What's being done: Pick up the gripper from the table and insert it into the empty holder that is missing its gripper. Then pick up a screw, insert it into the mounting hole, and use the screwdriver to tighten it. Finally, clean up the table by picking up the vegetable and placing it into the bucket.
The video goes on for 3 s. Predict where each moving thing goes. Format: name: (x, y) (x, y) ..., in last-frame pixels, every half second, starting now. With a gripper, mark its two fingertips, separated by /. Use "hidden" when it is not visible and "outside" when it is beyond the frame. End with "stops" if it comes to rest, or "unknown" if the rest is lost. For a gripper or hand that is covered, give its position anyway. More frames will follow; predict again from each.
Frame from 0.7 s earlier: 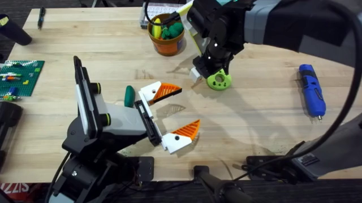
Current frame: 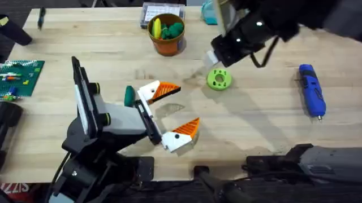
right gripper: (208, 68)/(224, 50) (208, 89)/(223, 72) (206, 88)/(222, 71) (207, 87)/(222, 72) (209, 86)/(220, 74) (211, 85)/(219, 76) (212, 83)/(217, 77)

